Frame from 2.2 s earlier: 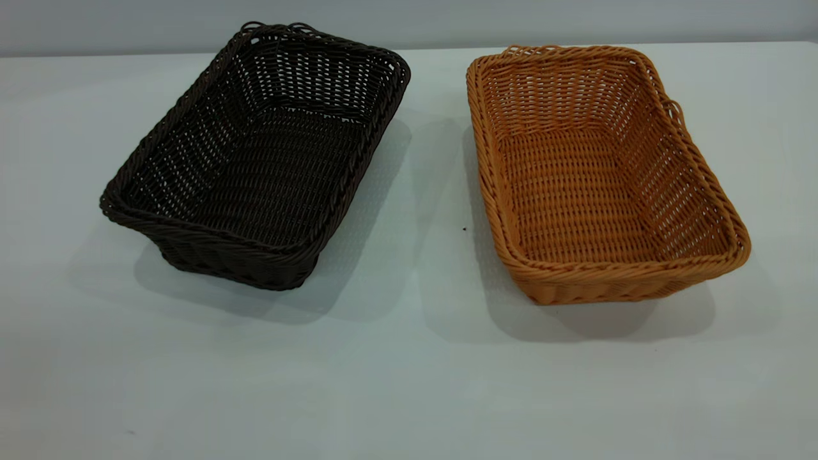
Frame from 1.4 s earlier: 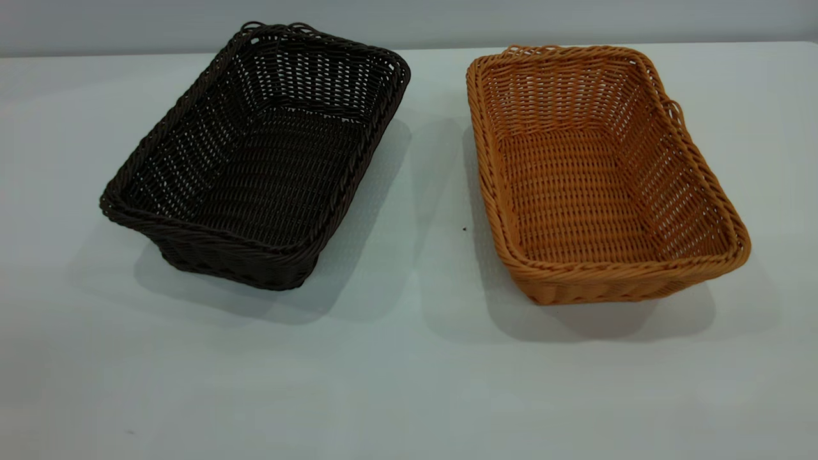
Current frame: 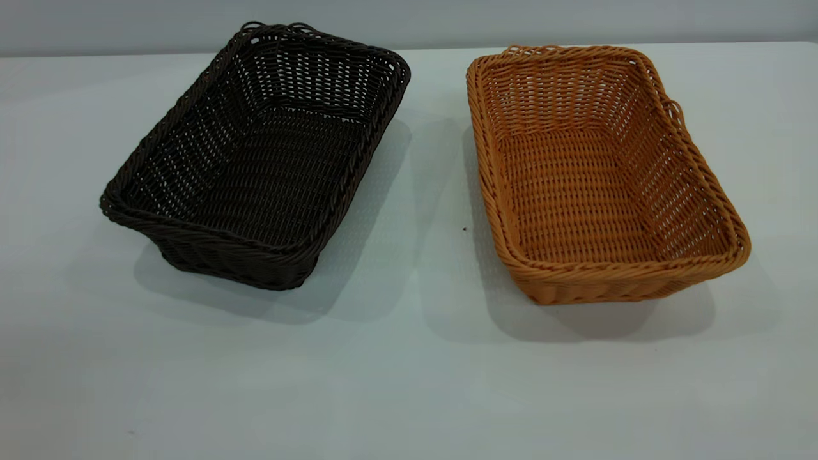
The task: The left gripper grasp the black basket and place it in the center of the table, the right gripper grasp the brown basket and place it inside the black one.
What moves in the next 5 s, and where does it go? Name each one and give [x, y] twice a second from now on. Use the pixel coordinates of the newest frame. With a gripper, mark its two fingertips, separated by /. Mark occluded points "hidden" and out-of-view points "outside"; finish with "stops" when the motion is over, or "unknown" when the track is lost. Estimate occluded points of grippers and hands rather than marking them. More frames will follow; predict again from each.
robot's left gripper: outside outside outside outside outside outside outside outside [93, 55]/[140, 38] [151, 91]/[197, 89] [194, 148]/[235, 150]
robot's right gripper: outside outside [760, 141]/outside [590, 148]/[628, 229] [542, 250]/[570, 324] [560, 254]/[588, 318] [569, 258]/[594, 314] [581, 270]/[603, 323] stops

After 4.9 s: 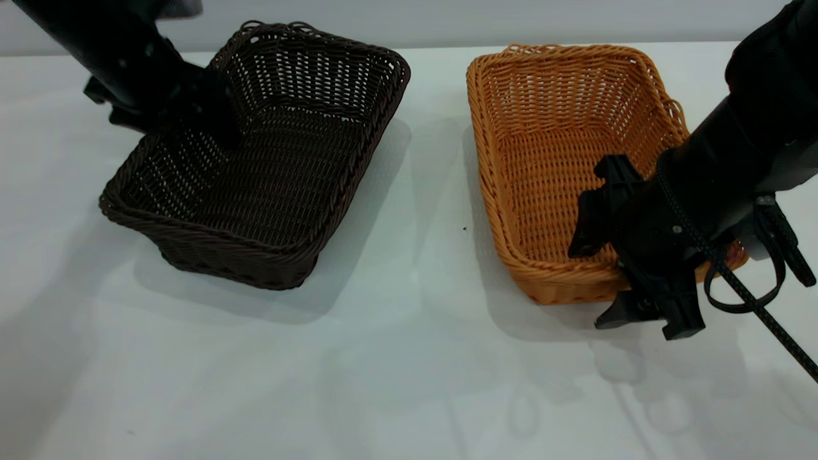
black wicker basket: [259, 158] [259, 171] [259, 184] [315, 209] [343, 222] [355, 220] [364, 217] stops
brown wicker basket: [597, 175] [616, 101] [635, 28] [620, 5] [608, 4] [606, 5] [573, 20] [469, 66] [372, 111] [363, 141] [356, 169]
robot's left gripper: [190, 141]/[233, 142] [208, 158]/[225, 159] [222, 138]/[236, 144] [351, 144]/[354, 160] [373, 160]/[377, 177] [371, 147]/[379, 174] [368, 63]/[379, 98] outside outside outside outside
robot's right gripper: [577, 270]/[599, 322] [581, 287]/[586, 300] [677, 114]/[683, 124] [706, 43]/[714, 51] [709, 37]/[717, 46] [708, 37]/[717, 46] [714, 16]/[723, 25] outside/[728, 3] [533, 130]/[543, 133] [492, 189]/[502, 191] [499, 185]/[516, 190]

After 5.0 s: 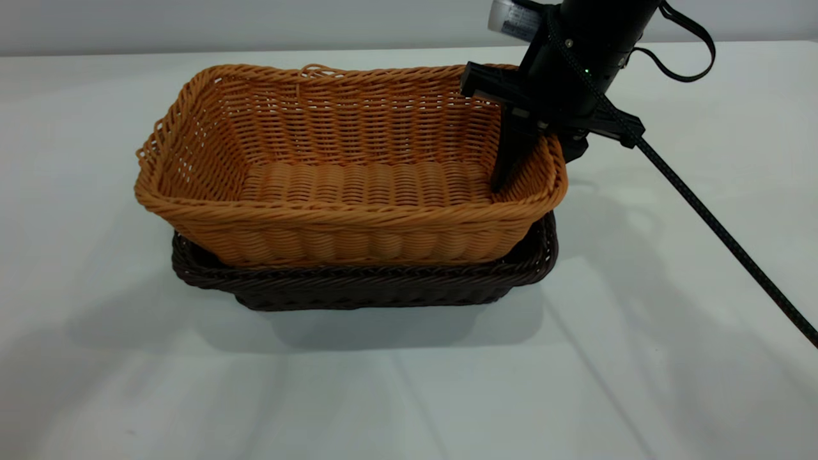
black wicker basket: [367, 213] [380, 213] [387, 213] stops
brown wicker basket: [354, 169] [379, 172] [394, 173] stops
robot's right gripper: [500, 187]/[514, 191] [493, 178]/[534, 187] [506, 147]/[551, 153] [536, 40]/[584, 43] outside outside outside outside outside outside outside

